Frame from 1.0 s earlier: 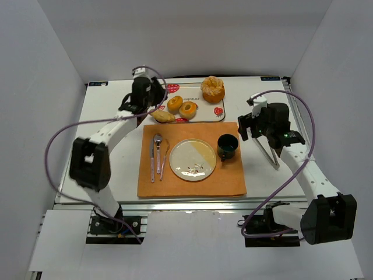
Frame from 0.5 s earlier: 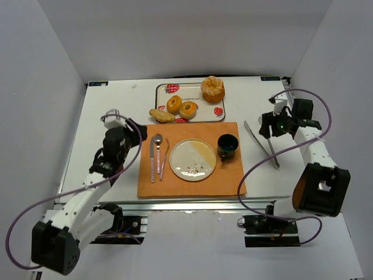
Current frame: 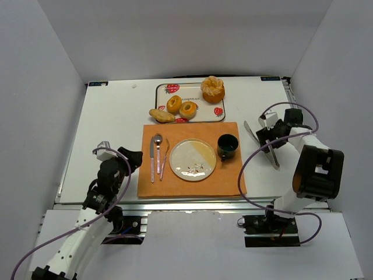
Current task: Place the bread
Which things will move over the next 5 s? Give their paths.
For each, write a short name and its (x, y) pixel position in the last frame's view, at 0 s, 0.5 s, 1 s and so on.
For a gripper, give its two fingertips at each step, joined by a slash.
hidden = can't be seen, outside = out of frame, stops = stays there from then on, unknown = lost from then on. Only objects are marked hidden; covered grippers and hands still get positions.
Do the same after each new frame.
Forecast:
metal tongs: (264, 144) (264, 142) (260, 123) (222, 101) (214, 103) (213, 107) (211, 112) (210, 114) (209, 115) (224, 110) (224, 158)
golden bagel: (188, 110) (188, 110) (188, 110) (188, 110) (188, 110) (188, 110) (188, 110) (188, 110) (188, 110) (196, 102) (192, 164)
robot's left gripper: (131, 159)/(141, 152) (132, 162)/(142, 155) (133, 156)/(144, 150) (137, 148)/(147, 142) (136, 146)/(146, 139) (134, 146)/(144, 139) (134, 147)/(144, 139) (134, 147)/(143, 139) (134, 147)/(143, 139) (134, 144)/(143, 137) (136, 144)/(145, 138)
robot's right gripper: (262, 149)/(276, 141) (262, 148)/(270, 143) (261, 135)/(263, 134) (218, 102)/(222, 99) (211, 107)/(216, 106) (212, 111)/(218, 112) (210, 115)/(216, 117) (208, 116)/(213, 119) (209, 119)/(211, 120) (223, 112)/(225, 112) (227, 166)/(228, 163)

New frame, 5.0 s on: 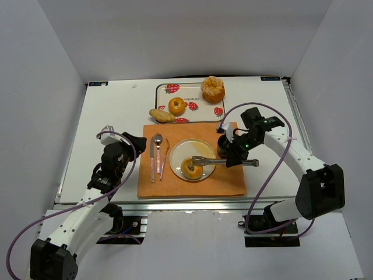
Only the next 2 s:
metal tongs: (224, 162) (222, 156) (242, 150) (262, 143) (268, 144)
robot's left gripper: (136, 144)/(145, 138) (136, 144)/(145, 138) (141, 141)/(142, 141) (155, 148)/(163, 144) (173, 156)/(184, 158)
robot's right gripper: (227, 165)/(228, 163) (223, 162)/(226, 156) (229, 133)/(229, 133) (271, 145)/(272, 145) (264, 148)/(280, 146)

